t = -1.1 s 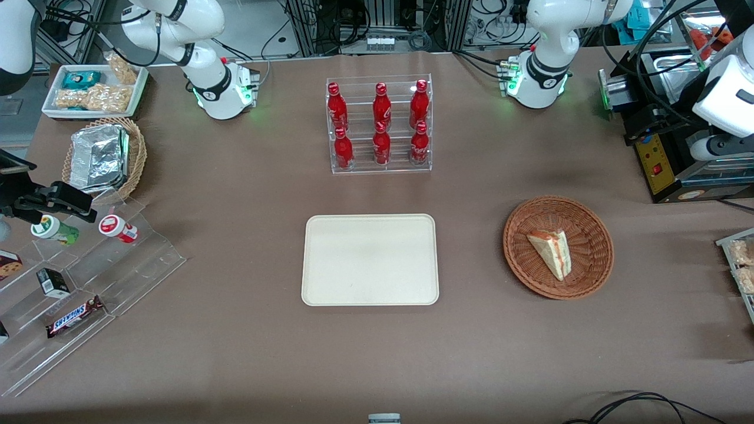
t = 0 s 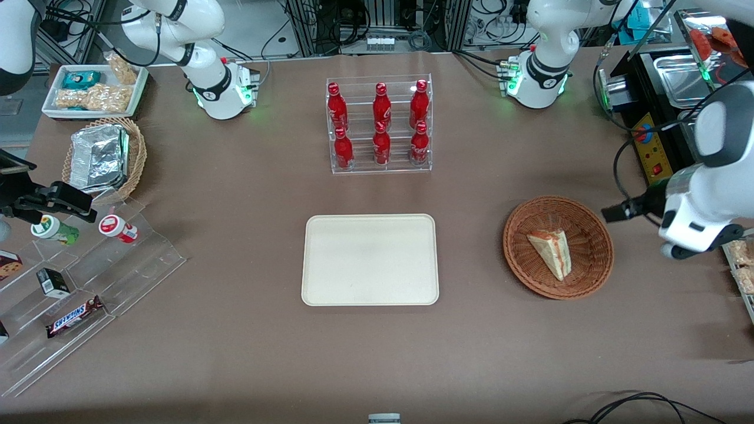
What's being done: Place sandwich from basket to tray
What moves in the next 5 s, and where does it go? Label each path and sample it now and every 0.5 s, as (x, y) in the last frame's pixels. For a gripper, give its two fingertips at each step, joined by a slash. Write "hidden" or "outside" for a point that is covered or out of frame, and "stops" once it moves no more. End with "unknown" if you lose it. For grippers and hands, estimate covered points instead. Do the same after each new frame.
triangular sandwich: (551, 252) (551, 252) (551, 252) (551, 252) (551, 253) (552, 255) (551, 255) (499, 253) (433, 251) (403, 250) (383, 248)
gripper: (605, 214)/(642, 199) (573, 243)/(601, 223) (553, 255)/(577, 234) (544, 258)/(567, 236) (542, 255)/(564, 233) (543, 252)/(557, 239) (556, 248)/(561, 244) (486, 232)/(491, 229) (430, 227)/(435, 225) (392, 232)/(398, 231) (379, 240)/(389, 239)

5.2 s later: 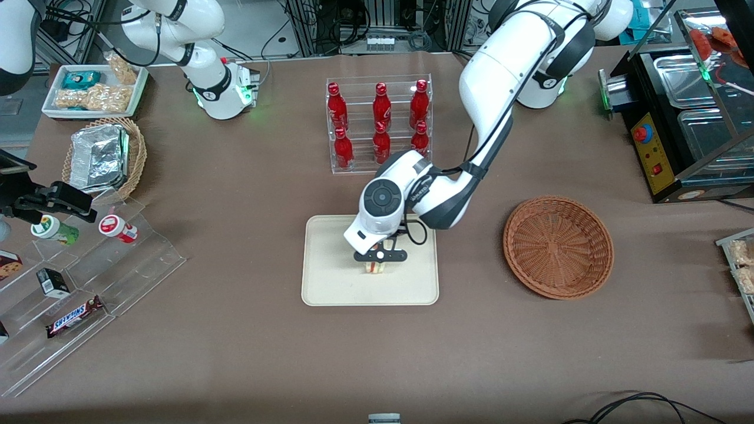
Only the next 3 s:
gripper: (373, 236)/(385, 236) (369, 238)/(386, 237) (379, 246)/(412, 240) (473, 231)/(513, 223) (574, 201)/(617, 192) (616, 165)/(663, 155) (618, 143)/(668, 138)

